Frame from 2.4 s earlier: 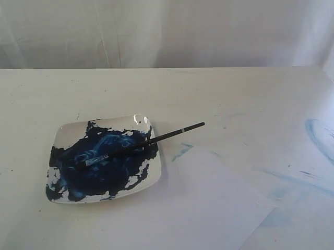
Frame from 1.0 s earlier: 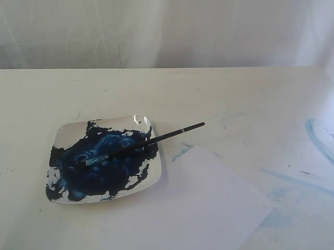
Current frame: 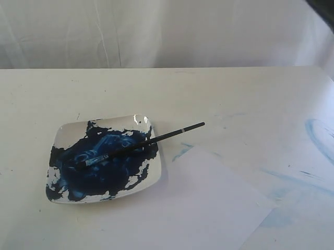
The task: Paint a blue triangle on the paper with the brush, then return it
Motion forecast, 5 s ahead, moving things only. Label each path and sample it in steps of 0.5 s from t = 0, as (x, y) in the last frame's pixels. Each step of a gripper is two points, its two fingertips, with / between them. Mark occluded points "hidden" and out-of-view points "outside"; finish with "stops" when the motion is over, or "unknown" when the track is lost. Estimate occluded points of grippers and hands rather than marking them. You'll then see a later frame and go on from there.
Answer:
robot's right gripper: outside (280, 49)/(280, 49) (283, 32)/(283, 32) outside (240, 137)/(240, 137) (186, 136)/(186, 136) (177, 121)/(179, 124) (169, 121)/(176, 134) (168, 124)/(174, 138) stops

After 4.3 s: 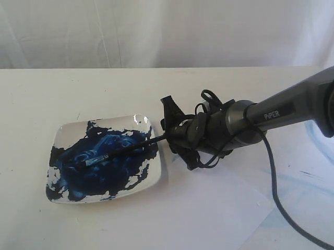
black paintbrush: (141, 145) (141, 144) (141, 144) (137, 131) (129, 109) (114, 70) (95, 104) (102, 101) (101, 93) (89, 109) (94, 115)
robot's right gripper: (166, 125)/(172, 138) (167, 125)/(172, 139) (167, 126)/(171, 137) (168, 129)/(170, 134) (158, 86)/(160, 91) (109, 31)/(114, 31) (84, 77)/(89, 76) (91, 72)/(96, 70) (85, 61)/(90, 58) (73, 80)/(79, 78) (79, 87)/(84, 86)

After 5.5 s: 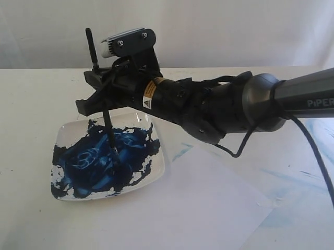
black paintbrush: (104, 100) (106, 96) (107, 91) (105, 77) (102, 63) (125, 46) (153, 53) (183, 67) (183, 65) stops
robot's right gripper: (87, 76)/(92, 74) (92, 74)/(98, 71) (82, 50)/(88, 48) (92, 73)/(97, 71) (85, 18)/(92, 16) outside outside (171, 9)/(176, 5) (171, 9)/(176, 5) (172, 6)/(177, 2) (174, 9)/(180, 5)

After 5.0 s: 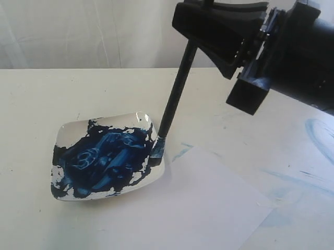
black paintbrush: (185, 65) (194, 72) (186, 80) (178, 89) (171, 97) (171, 97) (171, 97) (171, 97) (171, 97) (170, 102) (170, 108)
robot's left gripper: outside (67, 195)/(69, 197) (99, 195)/(100, 197) (113, 201)/(114, 203) (116, 201)/(117, 203) (116, 204)/(117, 205) (122, 189)/(123, 191) (132, 190)/(133, 192) (134, 192)/(135, 193) (133, 195)/(134, 197) (133, 196)/(134, 198)
robot's right gripper: (174, 9)/(180, 5) (181, 22)/(187, 19) (186, 33)/(191, 30) (157, 58)/(162, 55) (153, 72)/(157, 68) (153, 71)/(157, 68) (153, 71)/(157, 68) (153, 71)/(157, 68) (153, 71)/(157, 68) (151, 80)/(155, 76) (150, 85)/(153, 80)

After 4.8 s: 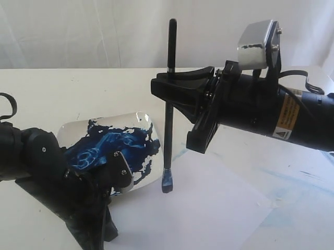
black paintbrush: (170, 106) (170, 110) (165, 121) (157, 136) (158, 134) (162, 133) (167, 131) (173, 128) (178, 126) (184, 120) (186, 115)
robot's right gripper: (150, 84)/(154, 79) (149, 87)/(153, 82) (147, 97)/(150, 91) (137, 123)/(139, 117) (138, 118)/(141, 113) (143, 115)/(146, 110) (149, 116)/(152, 111) (157, 114)/(160, 109) (163, 113)/(166, 108) (169, 107)/(173, 102) (171, 105)/(174, 100)

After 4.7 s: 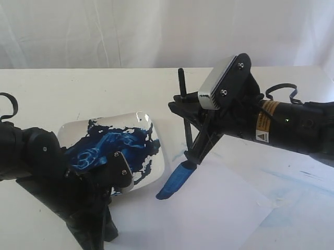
black paintbrush: (187, 118) (186, 112) (184, 106) (174, 140) (185, 112) (175, 111) (169, 119) (166, 126) (167, 131) (168, 134) (162, 126)
robot's right gripper: (170, 106)/(174, 102) (170, 102)/(174, 97) (165, 94)/(168, 89) (154, 127)/(157, 120) (164, 101)/(168, 94) (156, 95)/(162, 90) (153, 101)/(159, 97) (150, 108)/(156, 104) (151, 109)/(156, 105) (153, 116)/(159, 113) (148, 107)/(153, 104)

